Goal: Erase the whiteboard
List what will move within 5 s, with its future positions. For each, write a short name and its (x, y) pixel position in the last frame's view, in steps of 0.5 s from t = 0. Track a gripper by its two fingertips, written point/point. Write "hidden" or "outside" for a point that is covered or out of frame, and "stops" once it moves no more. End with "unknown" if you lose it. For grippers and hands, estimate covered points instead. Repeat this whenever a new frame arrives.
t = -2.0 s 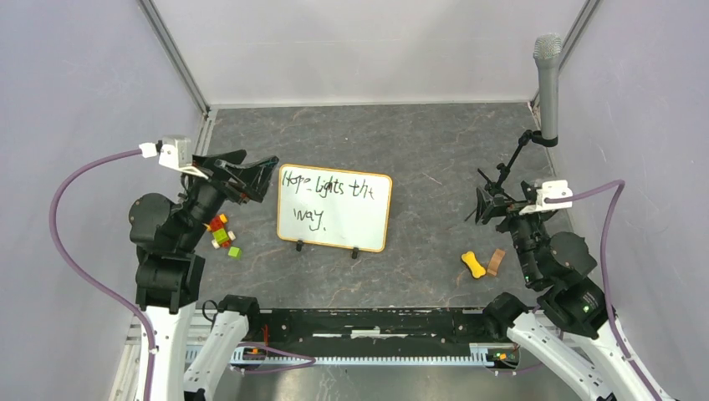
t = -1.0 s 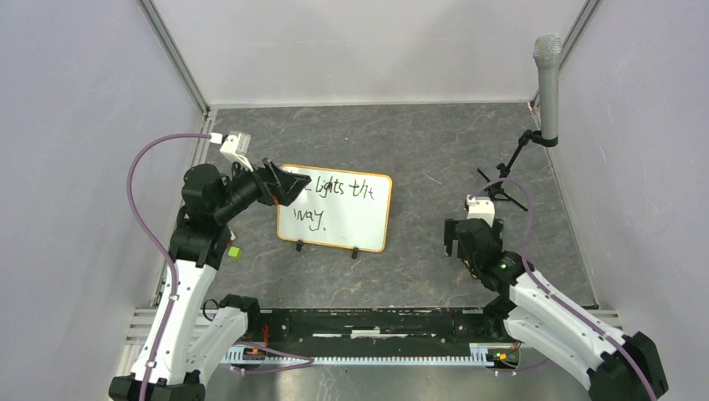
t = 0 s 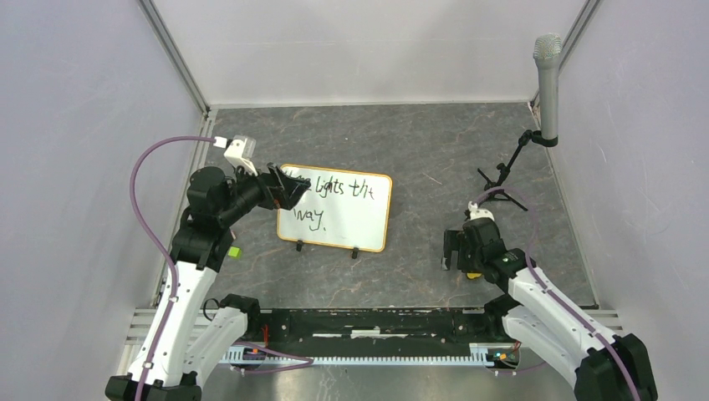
robot's left gripper: (283, 177)/(308, 181) (283, 177)/(308, 182) (283, 178)/(308, 183) (283, 179)/(308, 183) (280, 179)/(306, 182) (279, 181)/(305, 181) (279, 182)/(305, 181) (267, 150)/(292, 138) (272, 164)/(293, 152) (279, 167)/(296, 158) (281, 167)/(295, 159)
robot's right gripper: (441, 262)/(471, 263) (445, 266)/(471, 268) (454, 265)/(465, 265) (441, 254)/(449, 252) (377, 217)/(385, 212) (364, 196)/(371, 190) (361, 193)/(376, 181) (363, 191)/(375, 180) (361, 194)/(372, 184) (360, 194)/(369, 185) (357, 195)/(364, 188)

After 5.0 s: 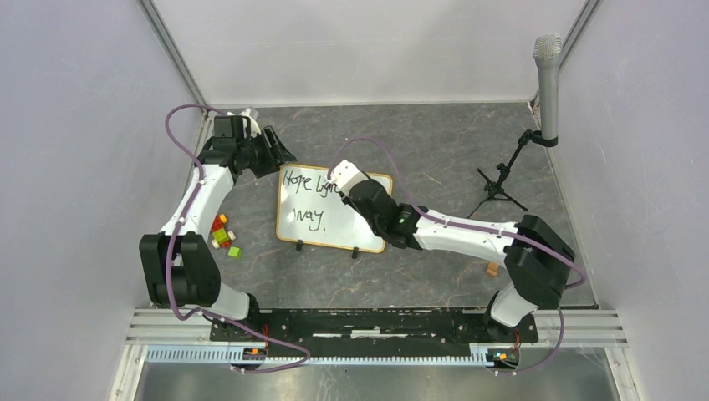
yellow-framed whiteboard: (335, 208) (336, 208) (336, 208) (337, 208) (338, 207) (340, 205) (349, 202) stops
robot's left gripper: (281, 167)/(295, 159) (281, 167)/(295, 159) (283, 167)/(297, 160) (283, 168)/(297, 160) (283, 168)/(297, 160) (283, 168)/(296, 161) (284, 168)/(297, 161) (284, 170)/(301, 161) (284, 171)/(304, 159) (292, 170)/(310, 158) (301, 166)/(315, 153)
robot's right gripper: (359, 194)/(366, 187) (331, 192)/(337, 186) (361, 190)/(368, 185) (324, 189)/(330, 184) (348, 186)/(354, 181) (317, 182)/(323, 177) (332, 186)/(338, 182) (335, 185)/(341, 181) (339, 185)/(344, 181) (347, 186)/(352, 182) (333, 184)/(339, 180)

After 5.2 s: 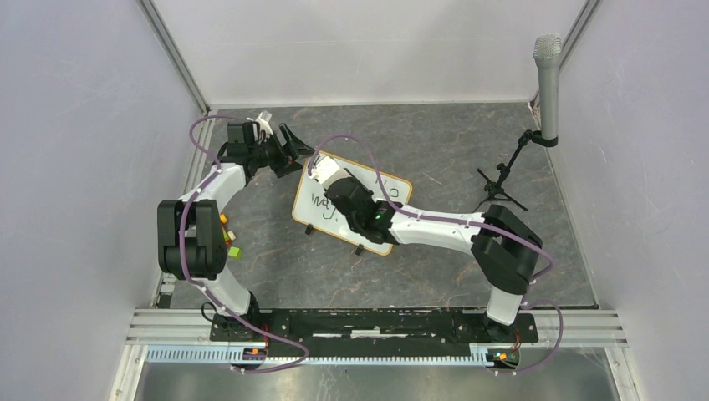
yellow-framed whiteboard: (351, 202) (351, 202) (351, 201) (353, 200) (354, 199) (357, 197) (360, 195) (365, 193) stops
robot's left gripper: (302, 165)/(316, 152) (306, 165)/(316, 153) (306, 165)/(316, 154) (306, 165)/(316, 154) (306, 166)/(315, 155) (306, 167)/(315, 157) (305, 171)/(315, 160) (305, 171)/(315, 160) (305, 172)/(316, 159) (304, 174)/(317, 159) (294, 185)/(310, 170)
robot's right gripper: (348, 185)/(354, 180) (333, 176)/(338, 171) (340, 177)/(345, 173) (348, 166)/(353, 162) (337, 167)/(343, 162) (354, 177)/(359, 173) (332, 205)/(337, 200) (356, 200)/(361, 196) (361, 196)/(365, 191) (348, 204)/(352, 199) (361, 193)/(366, 188)

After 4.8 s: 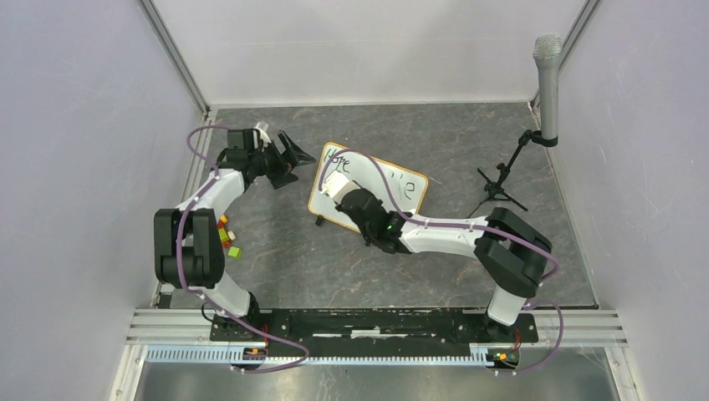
robot's left gripper: (299, 177)/(314, 160) (305, 210)/(321, 199) (316, 220)/(330, 213) (328, 221)/(337, 217) (324, 228)/(342, 217) (317, 167)/(330, 161) (322, 178)/(327, 175) (327, 174)/(329, 173) stops
robot's right gripper: (356, 196)/(361, 192) (362, 195)/(367, 190) (363, 196)/(368, 191) (363, 199)/(368, 194) (362, 200)/(367, 195) (362, 200)/(367, 195) (362, 199)/(367, 195) (355, 196)/(360, 191) (344, 194)/(350, 188) (342, 195)/(347, 189) (365, 205)/(370, 201)

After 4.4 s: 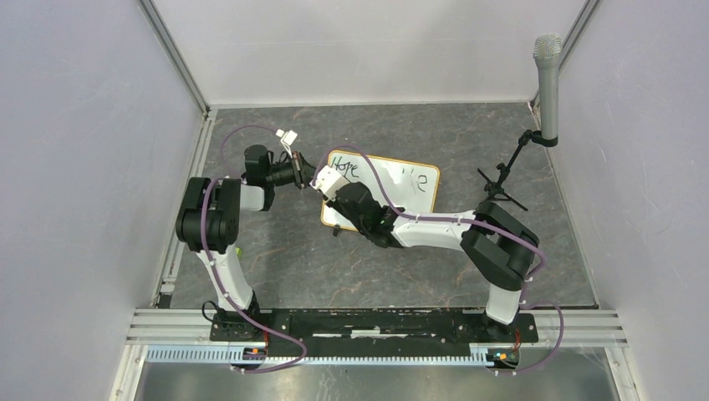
robot's right gripper: (341, 195)/(346, 189) (357, 203)/(361, 198) (359, 204)/(364, 199) (335, 195)/(340, 190) (372, 210)/(378, 205) (356, 205)/(362, 201) (335, 198)/(340, 193) (362, 215)/(367, 210) (388, 208)/(394, 204) (350, 205)/(356, 199) (366, 178)/(372, 173)

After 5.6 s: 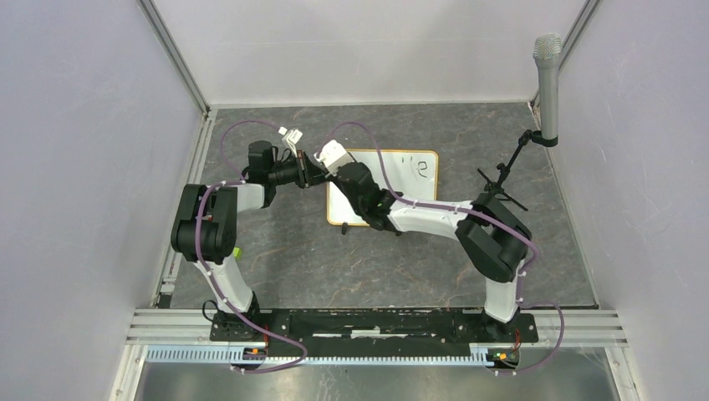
robot's right gripper: (343, 169)/(349, 164) (372, 169)/(379, 164) (344, 166)/(351, 161) (342, 162)/(349, 157) (363, 162)/(371, 159) (340, 159)/(347, 154) (333, 157)/(339, 151) (333, 157)/(339, 151) (332, 169)/(337, 163) (342, 175)/(347, 170) (363, 176)/(369, 172)

